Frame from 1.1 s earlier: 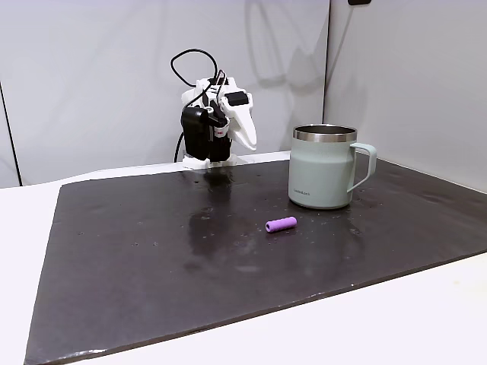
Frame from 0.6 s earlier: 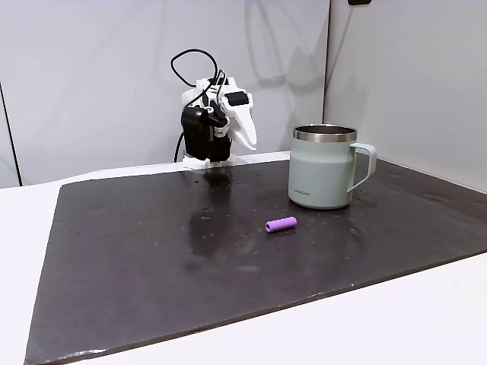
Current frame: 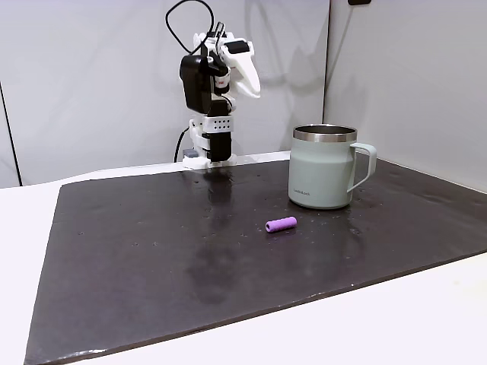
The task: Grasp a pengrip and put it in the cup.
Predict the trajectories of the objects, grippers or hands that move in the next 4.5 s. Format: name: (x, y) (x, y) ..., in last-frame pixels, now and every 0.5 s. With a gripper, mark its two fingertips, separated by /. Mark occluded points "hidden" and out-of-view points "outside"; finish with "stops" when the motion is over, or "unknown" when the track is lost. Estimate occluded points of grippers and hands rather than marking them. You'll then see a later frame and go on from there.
purple pen grip: (281, 224) (281, 224) (281, 224) (281, 224) (281, 224) (281, 224) (275, 221) (289, 175) (304, 129) (315, 93)
white robot gripper: (258, 92)/(258, 97) (255, 57)/(252, 78) (269, 97)/(258, 113) (286, 156)/(266, 162) (290, 206)/(269, 205) (291, 227)/(277, 222) (282, 221)/(275, 218) (295, 175)/(289, 173) (309, 129)/(303, 128) (320, 93)/(314, 91)

